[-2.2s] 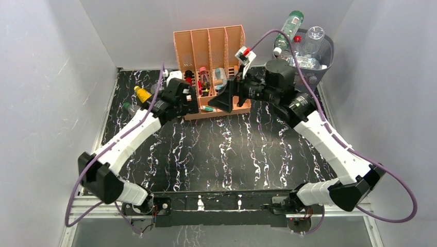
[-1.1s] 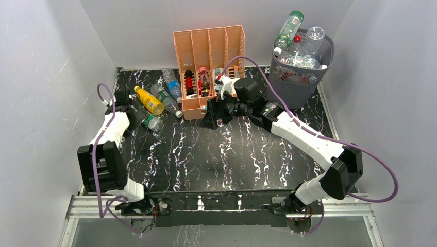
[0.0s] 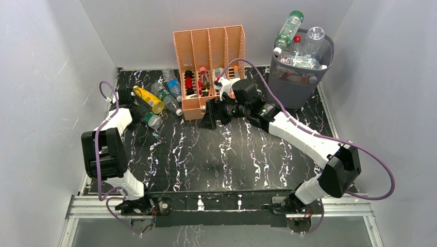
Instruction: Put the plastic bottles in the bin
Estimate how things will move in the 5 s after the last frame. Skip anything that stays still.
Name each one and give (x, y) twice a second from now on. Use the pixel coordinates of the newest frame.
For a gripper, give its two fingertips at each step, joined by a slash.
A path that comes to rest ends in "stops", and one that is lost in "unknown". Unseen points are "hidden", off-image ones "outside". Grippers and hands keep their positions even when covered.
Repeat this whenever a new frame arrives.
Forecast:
clear bottle with green and white label: (145, 116) (163, 109) (181, 102) (201, 102) (220, 99) (236, 81) (281, 56) hidden hidden hidden hidden
clear unlabelled bottle: (311, 44) (311, 44) (311, 44) (311, 44) (311, 44) (311, 44) hidden (333, 44) (332, 38) stops
left gripper: (135, 119)/(141, 107) (157, 117)/(164, 106) (179, 115)/(186, 106) (202, 119)/(204, 107) (219, 122)/(216, 107) (221, 117)/(216, 104) (219, 118)/(215, 105) (218, 119)/(214, 105) (218, 120)/(214, 105) (211, 119)/(209, 105) (191, 117)/(192, 104)
right gripper: (199, 127)/(206, 115) (202, 112)/(208, 100) (204, 96)/(211, 85) (208, 91)/(216, 82) (216, 83)/(225, 76) (239, 62)/(248, 56) (284, 45)/(293, 37) (316, 33)/(327, 28) (322, 33)/(335, 30) (315, 38)/(325, 34) (299, 47)/(304, 40)

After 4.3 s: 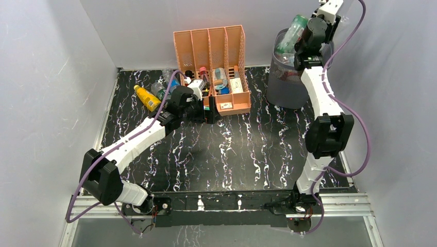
clear unlabelled bottle: (331, 33) (331, 36) (330, 39) (329, 41) stops
left gripper: (218, 120)/(215, 105) (199, 118)/(198, 104) (179, 115)/(181, 103) (159, 113)/(164, 102) (153, 111)/(159, 101) (152, 111)/(159, 101) (152, 110)/(159, 100) stops
right gripper: (321, 34)/(333, 31) (305, 43)/(312, 37) (289, 52)/(291, 43) (272, 61)/(269, 49) (265, 67)/(261, 54) (262, 72)/(257, 59) (258, 76)/(254, 63) (255, 80)/(251, 67) (252, 85)/(247, 71) (248, 89)/(244, 76) (245, 93)/(241, 80)

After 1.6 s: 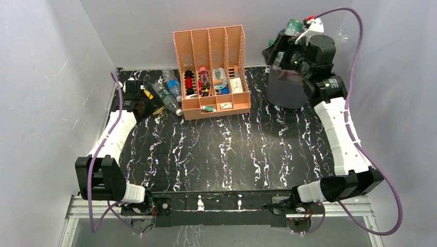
right gripper: (268, 64)/(263, 51) (264, 68)/(260, 55) (261, 73)/(256, 60) (257, 77)/(253, 64) (254, 81)/(250, 68) (251, 86)/(247, 73) (247, 90)/(243, 77) (244, 94)/(240, 81) (241, 99)/(237, 86) (237, 103)/(233, 90) (234, 107)/(230, 94)

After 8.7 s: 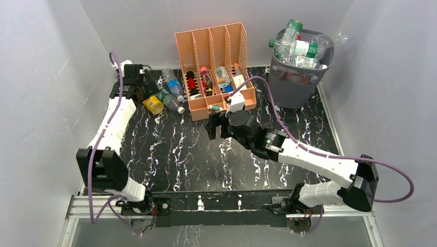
yellow bottle: (150, 101) (150, 101) (150, 100) (146, 97) (151, 99) (178, 97) (205, 95) (232, 92) (247, 84) (260, 67) (295, 48)
left gripper: (145, 100)/(157, 90) (140, 101)/(150, 93) (142, 102)/(151, 93) (141, 105)/(153, 97) (147, 108)/(157, 101) (172, 109)/(178, 101) (198, 110)/(199, 101) (223, 111)/(219, 101) (234, 109)/(226, 98) (230, 105)/(219, 94) (220, 103)/(211, 93)
right gripper: (209, 139)/(206, 126) (210, 139)/(207, 126) (209, 139)/(206, 126) (207, 140)/(203, 128) (208, 136)/(203, 125) (222, 119)/(216, 109) (235, 103)/(229, 93) (249, 86)/(241, 77) (259, 73)/(250, 64) (273, 60)/(264, 50) (306, 46)/(299, 35)

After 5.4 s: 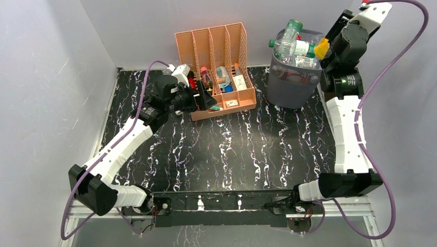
yellow bottle: (329, 45) (327, 46) (324, 48) (322, 49) (320, 51) (317, 52) (315, 54) (312, 55) (310, 56) stops
left gripper: (217, 103)/(208, 92) (216, 103)/(207, 92) (215, 103)/(206, 92) (214, 103)/(204, 92) (213, 103)/(203, 92) (211, 103)/(202, 92) (210, 103)/(200, 92) (209, 103)/(199, 92) (210, 102)/(200, 91) (217, 100)/(207, 88) (224, 97)/(214, 86)
right gripper: (333, 48)/(326, 39) (331, 50)/(325, 40) (330, 51)/(324, 40) (329, 53)/(323, 41) (328, 54)/(321, 42) (326, 56)/(320, 43) (325, 57)/(319, 44) (324, 59)/(318, 44) (323, 60)/(317, 45) (322, 61)/(316, 47) (321, 62)/(314, 48)

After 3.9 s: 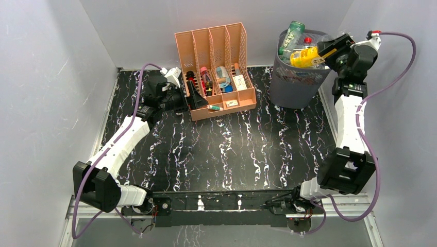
yellow bottle: (311, 56) (310, 57) (309, 58) (309, 59) (308, 59) (307, 60) (306, 61) (306, 62) stops
left gripper: (208, 103)/(198, 91) (215, 101)/(205, 89) (222, 98)/(212, 87) (229, 95)/(219, 84) (236, 93)/(226, 82) (243, 90)/(233, 80) (250, 88)/(240, 77) (257, 85)/(247, 75) (263, 83)/(254, 73) (270, 80)/(261, 70) (277, 78)/(268, 68)
right gripper: (323, 60)/(318, 45) (322, 61)/(316, 46) (321, 62)/(314, 48) (320, 63)/(313, 49) (319, 64)/(311, 51) (318, 65)/(310, 52) (317, 66)/(308, 54) (316, 67)/(307, 55) (316, 68)/(305, 56) (315, 69)/(304, 58) (314, 70)/(302, 59)

